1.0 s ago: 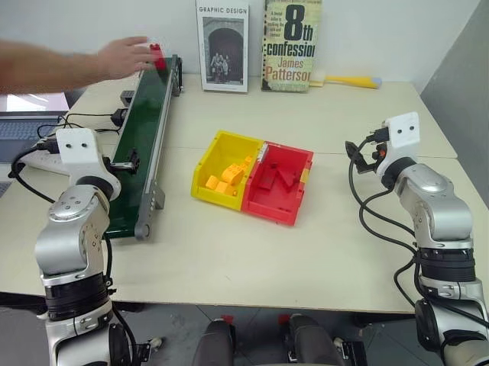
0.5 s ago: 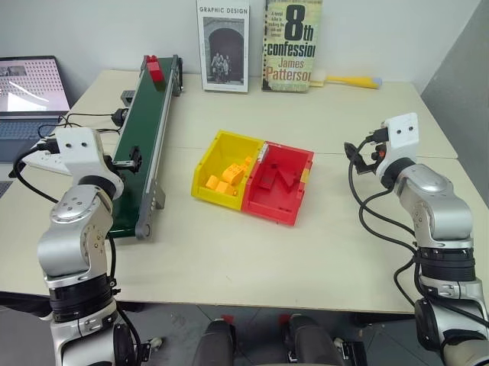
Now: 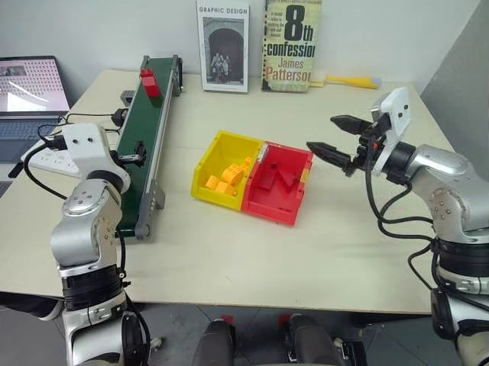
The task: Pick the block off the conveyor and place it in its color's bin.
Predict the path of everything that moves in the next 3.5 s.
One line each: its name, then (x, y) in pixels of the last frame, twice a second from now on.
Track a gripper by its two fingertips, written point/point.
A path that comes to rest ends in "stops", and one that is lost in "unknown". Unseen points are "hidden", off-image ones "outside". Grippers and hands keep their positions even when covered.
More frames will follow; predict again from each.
red toy block: (150, 83) (143, 99) (137, 118) (131, 140) (129, 151) (186, 151) (269, 169) (274, 197)
left gripper: (141, 142)/(98, 142) (141, 138)/(100, 138) (143, 139)/(103, 139) (142, 144)/(110, 143) (138, 142)/(118, 144) (200, 145)/(185, 140) (275, 162)/(266, 144) (242, 167)/(229, 138)
right gripper: (306, 143)/(330, 119) (292, 150)/(308, 119) (289, 156)/(302, 124) (289, 159)/(302, 126) (293, 163)/(307, 131) (306, 176)/(324, 143) (319, 187)/(340, 153) (323, 186)/(343, 155)

